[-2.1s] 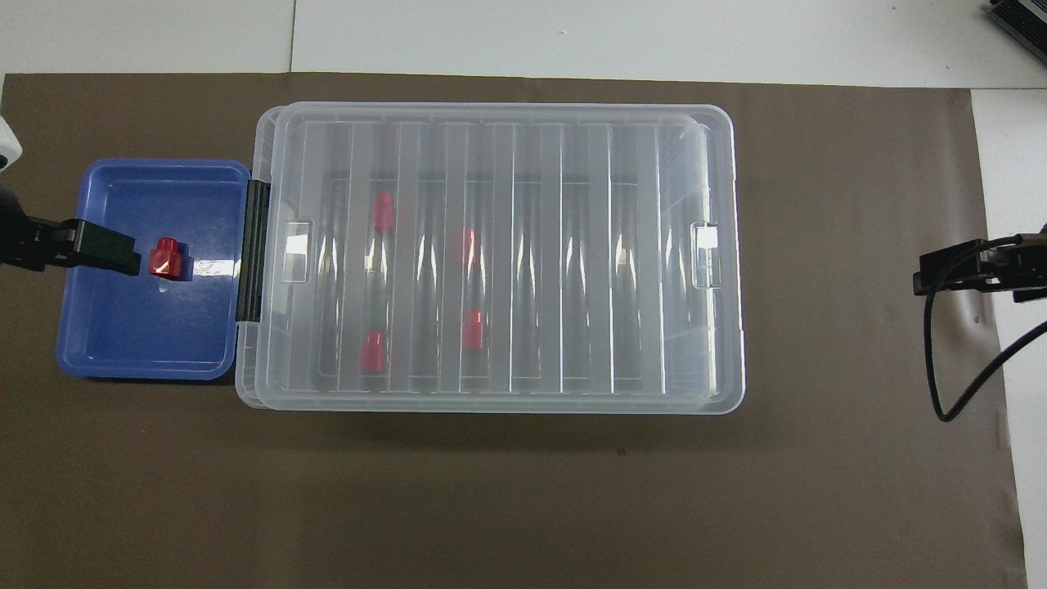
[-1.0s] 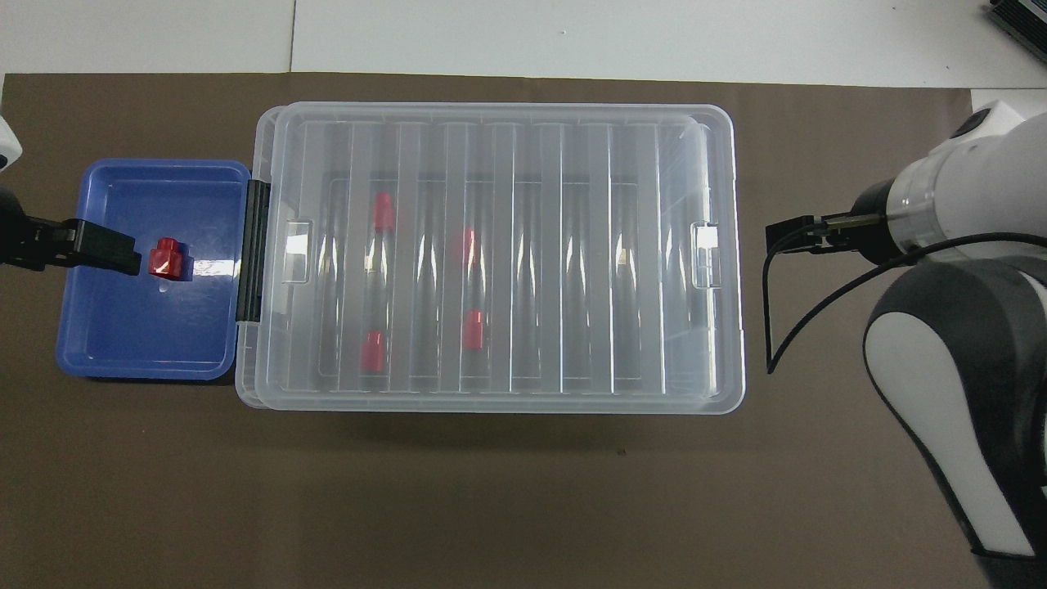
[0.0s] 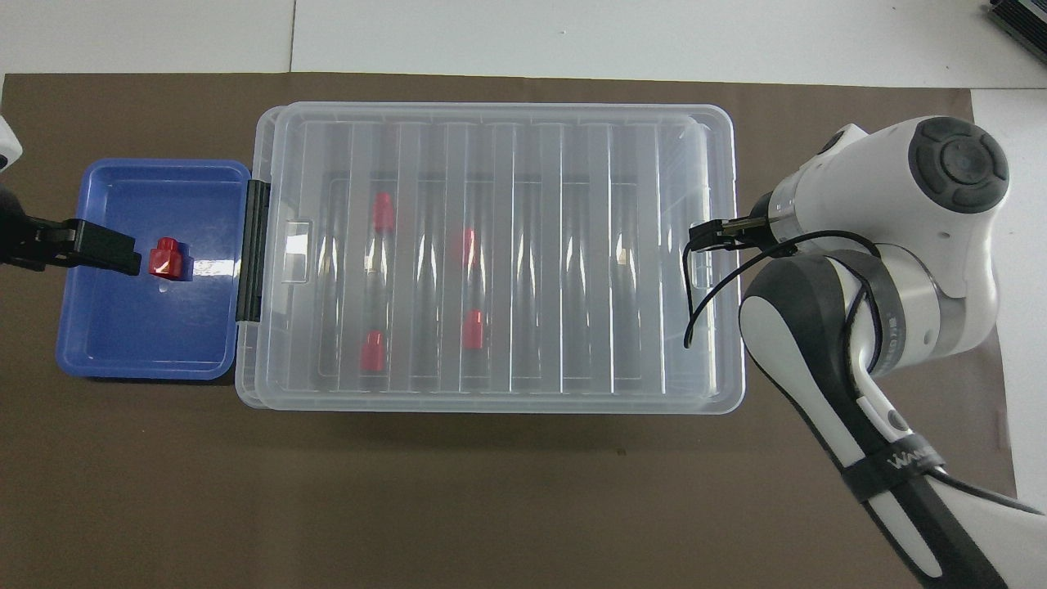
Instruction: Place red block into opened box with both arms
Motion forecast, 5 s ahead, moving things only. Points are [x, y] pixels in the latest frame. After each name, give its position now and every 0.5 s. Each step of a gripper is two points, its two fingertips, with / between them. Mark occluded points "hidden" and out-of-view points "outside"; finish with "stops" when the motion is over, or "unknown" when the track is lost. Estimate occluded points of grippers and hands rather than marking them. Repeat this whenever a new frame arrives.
clear plastic lid: [499, 257] [511, 257] [543, 257] [572, 257] [582, 257] [602, 259] [621, 259] [629, 259] [646, 260] [655, 260] [661, 260]
robot's left gripper: [129, 263]/[39, 259] [128, 263]/[39, 260] [128, 263]/[38, 260] [128, 263]/[38, 259] [128, 263]/[38, 259] [128, 263]/[38, 259] [128, 263]/[38, 259] [128, 262]/[38, 259] [128, 262]/[38, 259] [128, 262]/[38, 259] [115, 238]/[26, 236]
robot's right gripper: [768, 237]/[703, 243] [796, 231]/[728, 240] [835, 232]/[765, 239] [869, 237]/[797, 241] [879, 237]/[806, 242] [896, 239]/[823, 244] [917, 239]/[843, 245] [924, 240]/[850, 246] [945, 240]/[869, 246] [952, 241]/[875, 247] [960, 242]/[883, 247]

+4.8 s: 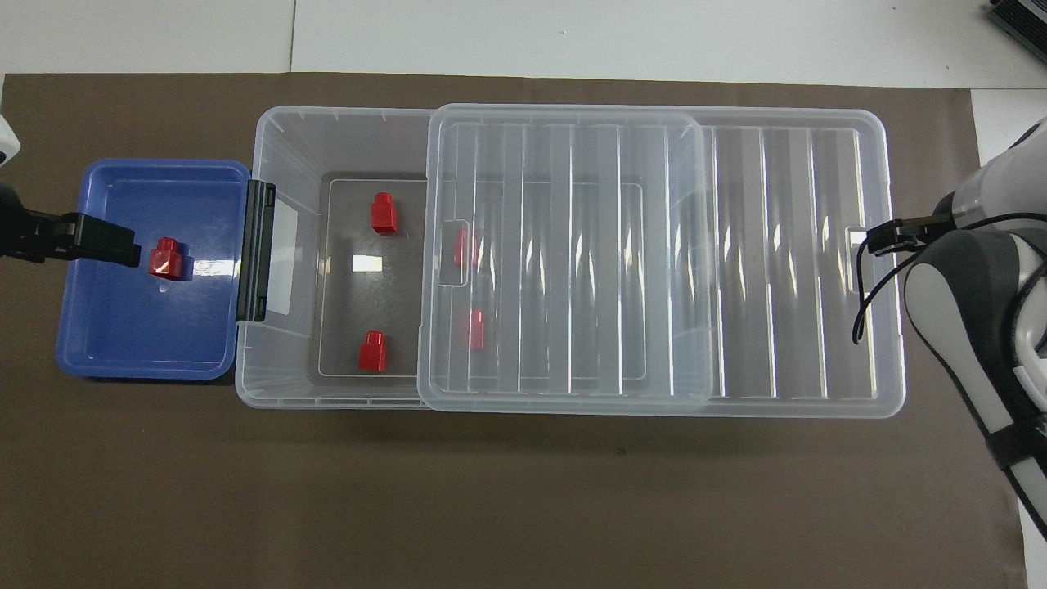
red block: [167, 259] [167, 259] [167, 259] [167, 259] [167, 259] [164, 257] [116, 226] [192, 217] [282, 218] [327, 229] hidden
robot's left gripper: [128, 254]/[38, 251] [94, 229]/[7, 228] [143, 248]/[73, 250] [166, 271]/[106, 275] [186, 269]/[145, 274] [175, 270]/[154, 272] [128, 243]/[104, 247] [173, 214]/[146, 223] [297, 220]/[272, 230] [346, 245]/[323, 254] [358, 265]/[337, 271]
robot's right gripper: [959, 241]/[882, 247] [962, 241]/[884, 245] [978, 259]/[895, 251] [1026, 295]/[931, 284] [1023, 295]/[928, 284] [1016, 294]/[921, 284] [1015, 295]/[922, 284] [1000, 302]/[909, 291] stops

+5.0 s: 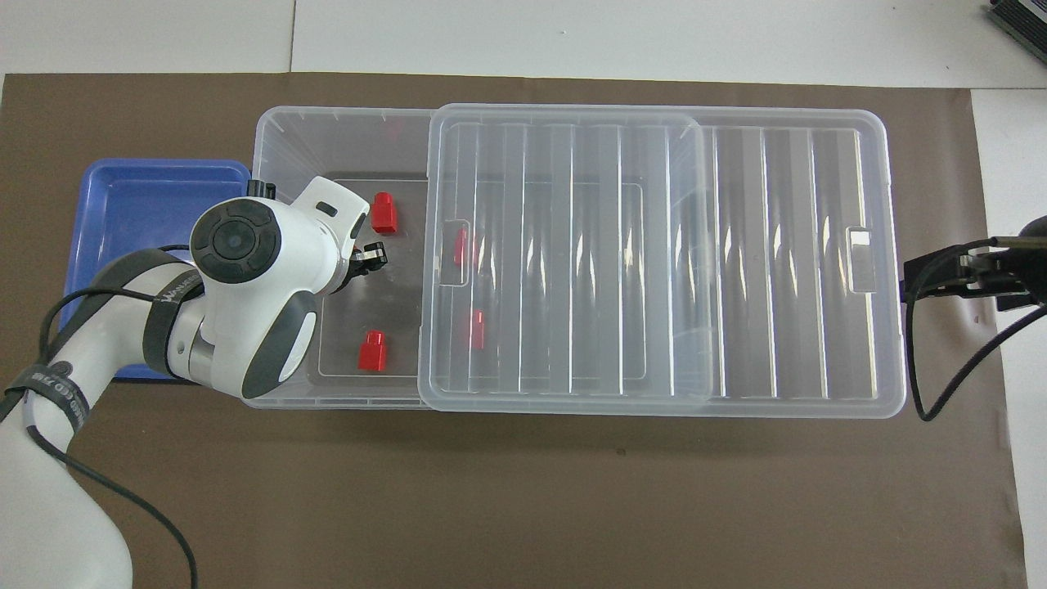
robot's left gripper: [359, 265]/[338, 271] [382, 278]/[362, 283] [393, 274]/[349, 285] [387, 259]/[328, 277] [350, 254]/[284, 277] [246, 234]/[164, 254] [132, 257]/[36, 264] [83, 272]/outside [96, 269]/[7, 268] stops
robot's right gripper: [998, 299]/[906, 292] [998, 299]/[906, 291] [998, 299]/[906, 291] [998, 299]/[906, 291] [998, 299]/[906, 291] [999, 295]/[908, 287] [1002, 286]/[910, 277] [1010, 272]/[958, 273] [987, 261]/[986, 261] [924, 237]/[923, 237] [886, 237]/[886, 237]

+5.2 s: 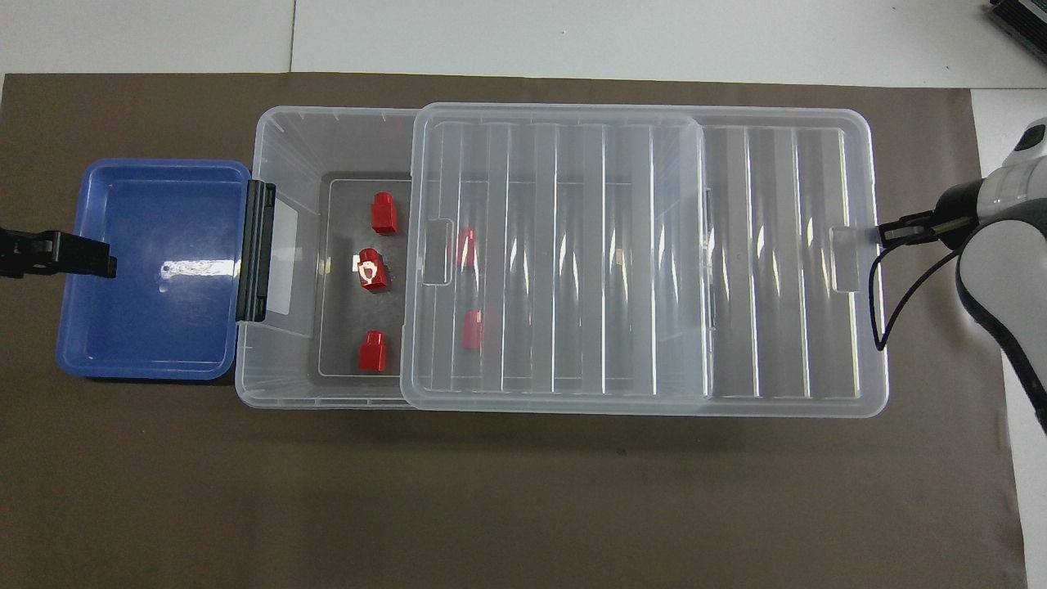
clear plastic lid: [643, 259] [597, 259] [544, 257] [509, 257] [493, 257] stops
robot's right gripper: [872, 236]/[872, 236] [831, 235]/[830, 236] [781, 232]/[781, 232] [746, 233]/[746, 233] [729, 234]/[728, 234] [728, 234]/[728, 234] [728, 235]/[727, 235] [725, 235]/[724, 235] [813, 220]/[783, 225] [967, 251]/[881, 249] [1024, 282]/[932, 274]

